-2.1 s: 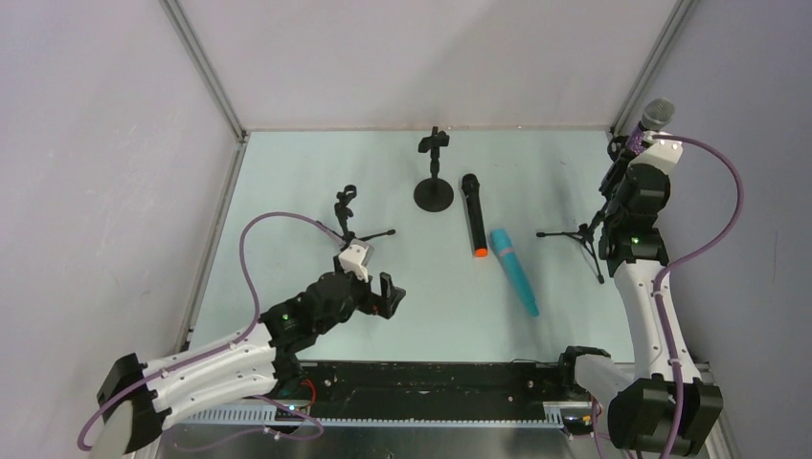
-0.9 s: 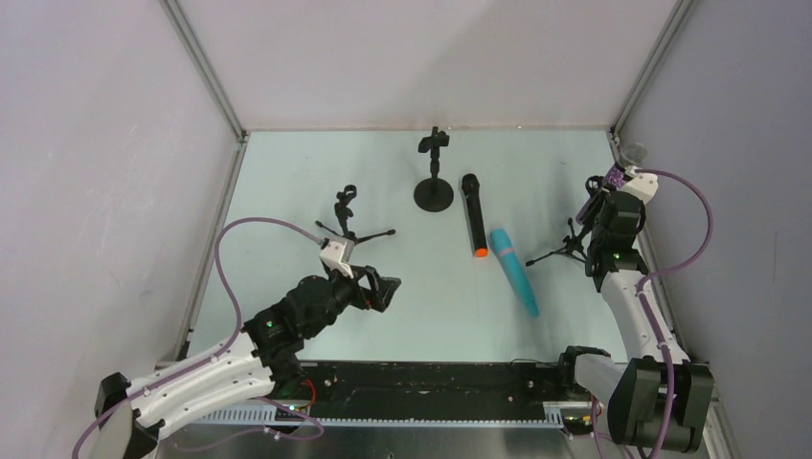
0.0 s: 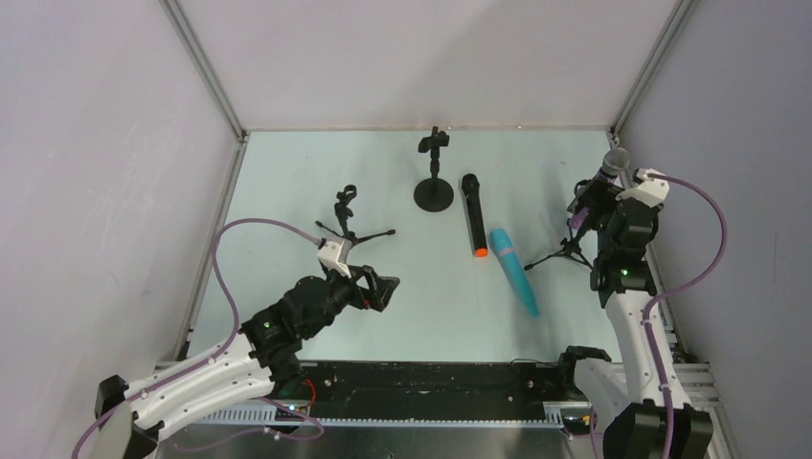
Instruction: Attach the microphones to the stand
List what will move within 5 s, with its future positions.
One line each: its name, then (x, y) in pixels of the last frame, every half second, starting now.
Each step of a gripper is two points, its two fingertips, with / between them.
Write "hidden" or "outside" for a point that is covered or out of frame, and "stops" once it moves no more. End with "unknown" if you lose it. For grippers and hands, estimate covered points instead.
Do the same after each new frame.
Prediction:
black tripod stand with clip: (350, 232) (350, 232) (350, 232) (350, 232) (350, 232) (350, 232) (350, 232) (352, 233) (364, 239) (388, 254) (401, 264)
robot's left gripper: (367, 268)/(397, 278) (367, 270)/(398, 277) (380, 226)/(415, 236) (387, 183)/(425, 192) (344, 167)/(380, 167) (335, 200)/(371, 201) (332, 207)/(366, 208) (343, 212)/(357, 213) (350, 218)/(363, 220) (385, 231)/(397, 239) (402, 247)/(413, 256)
robot's right gripper: (582, 189)/(619, 205) (577, 189)/(615, 202) (531, 204)/(563, 207) (488, 219)/(515, 220) (463, 239)/(488, 239) (456, 251)/(481, 253) (454, 254)/(480, 256) (452, 252)/(477, 255) (451, 247)/(476, 249) (454, 244)/(479, 246) (459, 245)/(485, 246)

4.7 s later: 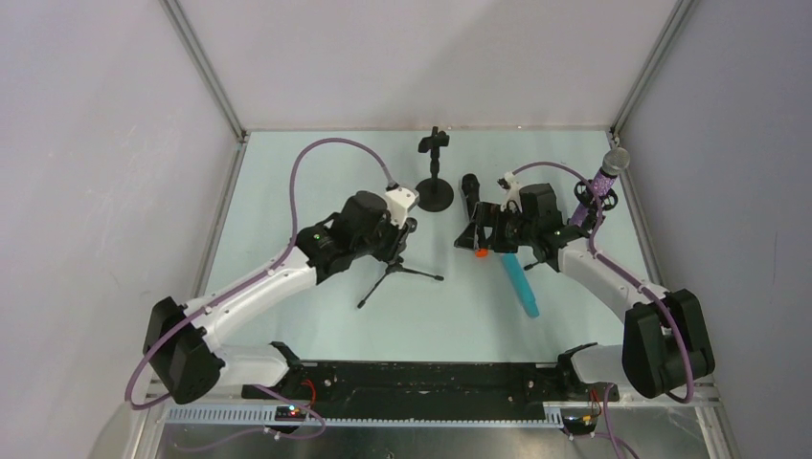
robot's left gripper: (393, 237)/(404, 246) (405, 249)/(415, 259) (400, 243)/(423, 265) (402, 220)/(431, 246) (376, 190)/(414, 207) (365, 224)/(401, 223) (363, 241)/(397, 234) (364, 241)/(397, 234) (364, 240)/(397, 234) (356, 238)/(390, 232) (343, 229)/(378, 225)
robot's right gripper: (456, 243)/(482, 244) (459, 245)/(486, 247) (461, 247)/(487, 248) (462, 248)/(489, 249) (463, 248)/(490, 249) (465, 252)/(492, 253) (468, 251)/(496, 252) (469, 250)/(497, 251) (481, 250)/(512, 250) (492, 253)/(525, 250) (494, 260)/(523, 256)

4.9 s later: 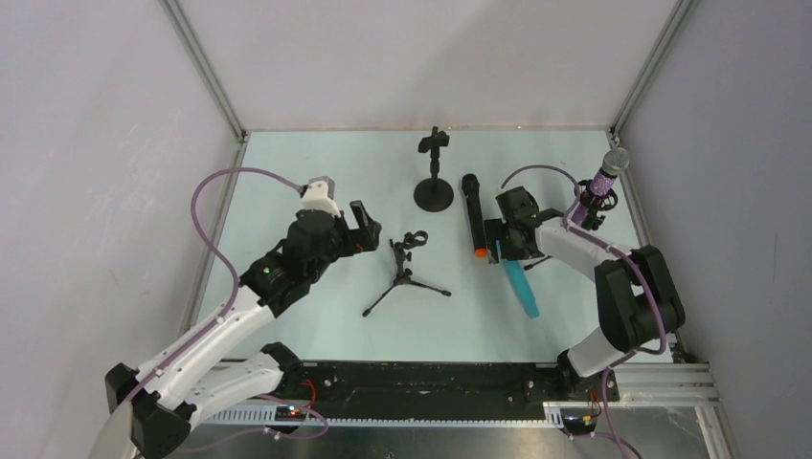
blue microphone: (514, 271) (506, 271) (506, 271) (510, 258) (509, 223) (492, 207) (475, 192) (454, 184) (437, 181) (429, 183) (429, 189)
robot's left gripper: (343, 229)/(379, 225) (336, 226)/(372, 222) (326, 222)/(362, 216) (326, 224)/(362, 218) (327, 224)/(363, 218) (330, 227)/(366, 221) (333, 229)/(368, 223) (336, 231)/(372, 226) stops
robot's right gripper: (494, 260)/(524, 256) (497, 261)/(511, 259) (497, 260)/(509, 259) (499, 244)/(512, 242) (498, 208)/(512, 206) (480, 186)/(491, 180) (472, 182)/(479, 172) (440, 181)/(447, 169) (425, 179)/(431, 167) (417, 181)/(421, 169) (418, 191)/(422, 180)

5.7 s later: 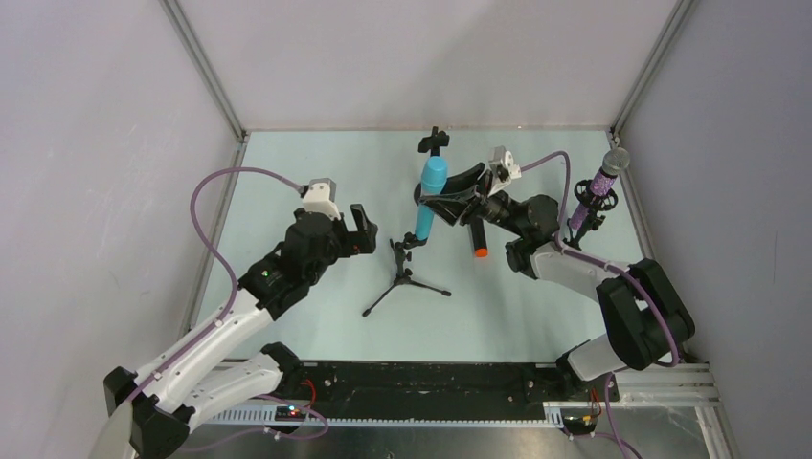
robot's left gripper: (339, 228)/(375, 226) (338, 227)/(374, 225) (338, 227)/(374, 225) (337, 227)/(374, 225) (336, 225)/(372, 223) (336, 225)/(372, 223) (337, 224)/(373, 222) (338, 225)/(374, 223) (340, 223)/(376, 222) (354, 223)/(388, 232) (392, 231)/(417, 255)
robot's right gripper: (419, 197)/(423, 185) (419, 200)/(423, 187) (419, 203)/(424, 190) (419, 205)/(424, 192) (419, 206)/(425, 194) (416, 206)/(424, 194) (417, 209)/(425, 197) (418, 210)/(426, 199) (415, 262)/(434, 235) (430, 259)/(449, 233) (437, 259)/(458, 238)

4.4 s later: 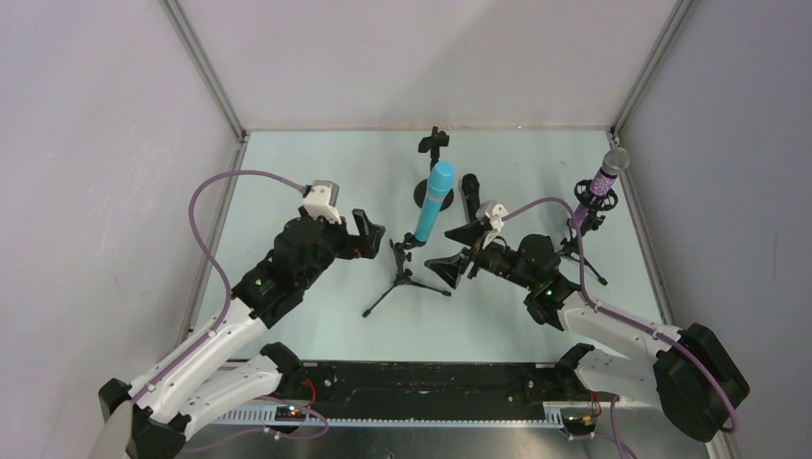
black tripod stand with clip: (406, 270) (406, 270) (406, 270) (406, 269) (406, 268) (409, 267) (416, 266) (423, 265) stops
blue microphone: (434, 200) (434, 200) (434, 200) (432, 197) (430, 192) (432, 188) (440, 184) (447, 180) (451, 174) (449, 166) (438, 157)
robot's left gripper: (348, 223)/(383, 227) (383, 226)/(410, 247) (404, 240)/(424, 263) (406, 241)/(418, 253) (406, 242)/(417, 254) (408, 239)/(417, 248) (417, 239)/(426, 249) (429, 236)/(437, 247) (437, 238)/(445, 250) (434, 233)/(443, 244) (428, 225)/(438, 235)
robot's right gripper: (426, 260)/(444, 233) (436, 258)/(456, 236) (440, 262)/(460, 241) (441, 261)/(461, 241) (441, 261)/(462, 241) (439, 264)/(459, 242) (428, 275)/(443, 247) (420, 278)/(433, 249) (418, 270)/(423, 258) (415, 270)/(416, 268) (413, 266)/(414, 262)

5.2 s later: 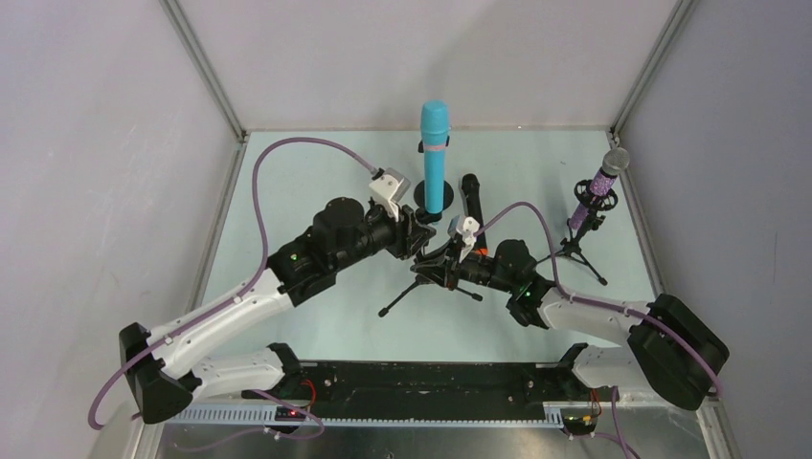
black tripod stand with clip: (426, 264) (431, 261) (434, 259) (437, 261) (439, 262) (441, 264) (439, 260) (436, 256) (442, 260) (453, 268) (452, 269)
blue microphone: (434, 153) (438, 149) (441, 146) (444, 147) (447, 149) (448, 149) (441, 143) (436, 137) (445, 142) (461, 153) (463, 153)
robot's left gripper: (423, 220)/(434, 228) (429, 215)/(439, 223) (433, 217)/(443, 226) (438, 224)/(447, 234) (439, 225)/(448, 235) (441, 222)/(450, 231) (435, 214)/(446, 222) (430, 208)/(443, 212) (439, 210)/(451, 217) (451, 223)/(458, 235) (444, 217)/(453, 226)
robot's right gripper: (413, 263)/(414, 260) (419, 265)/(427, 249) (436, 260)/(455, 226) (438, 259)/(451, 224) (420, 262)/(427, 235) (416, 241)/(419, 234) (414, 237)/(418, 230) (414, 231)/(420, 224) (419, 234)/(425, 227) (428, 245)/(431, 237) (422, 244)/(427, 236)

